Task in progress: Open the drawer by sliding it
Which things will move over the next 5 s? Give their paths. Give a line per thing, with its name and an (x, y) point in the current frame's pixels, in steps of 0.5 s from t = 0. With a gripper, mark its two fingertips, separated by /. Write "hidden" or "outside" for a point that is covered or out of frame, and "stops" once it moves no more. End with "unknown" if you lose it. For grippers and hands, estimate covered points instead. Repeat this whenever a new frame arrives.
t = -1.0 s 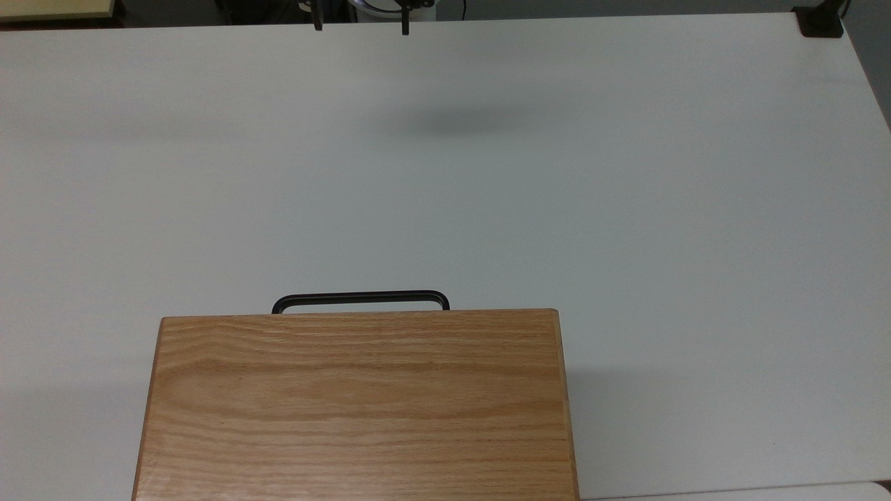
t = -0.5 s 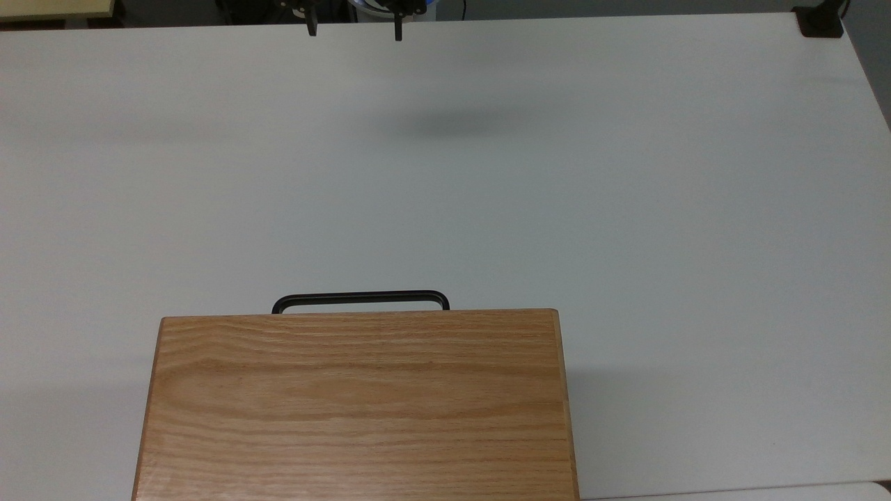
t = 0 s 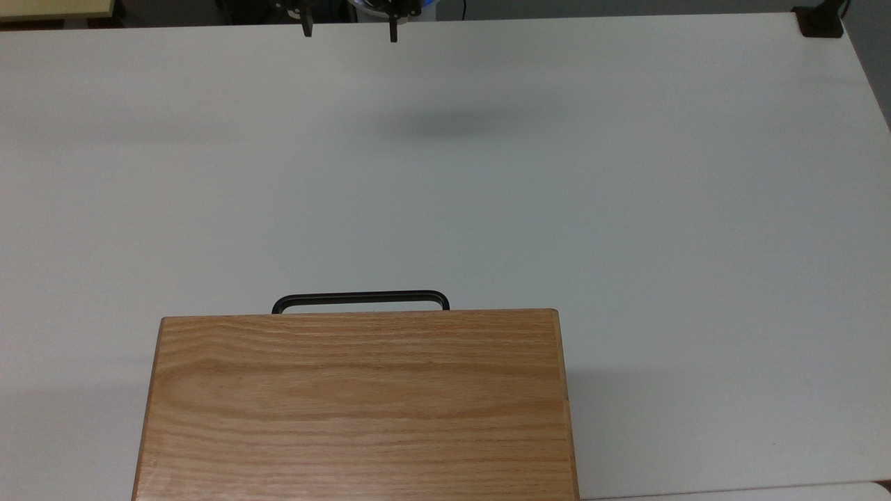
wooden drawer with black handle: (359, 429) (359, 429) (359, 429) (359, 429) (359, 429) (359, 429) (359, 428) (358, 425) (358, 405) (358, 357) (355, 317)
gripper: (312, 24)/(388, 29) (314, 48)/(391, 54) (329, 116)/(388, 146) (336, 178)/(344, 221) (340, 238)/(335, 280) (353, 284)/(352, 317) (353, 293)/(352, 316) (351, 290)/(350, 314) (350, 267)/(350, 290) (348, 220)/(349, 240) (340, 183)/(342, 201)

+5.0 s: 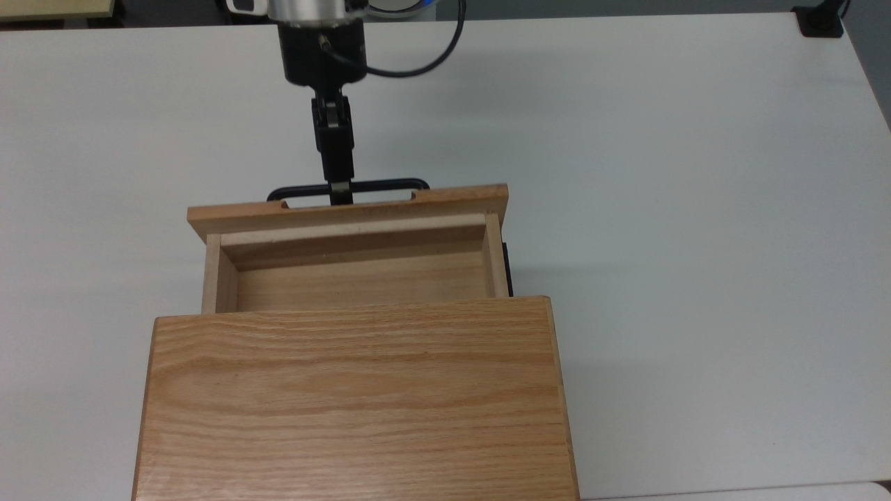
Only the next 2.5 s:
wooden drawer with black handle: (355, 319) (352, 285) (348, 264) (348, 247) (349, 234) (347, 227)
gripper: (340, 184)/(343, 203) (334, 153)/(336, 170) (325, 139)/(328, 155) (324, 117)/(329, 136) (317, 84)/(333, 120) (314, 13)/(368, 38)

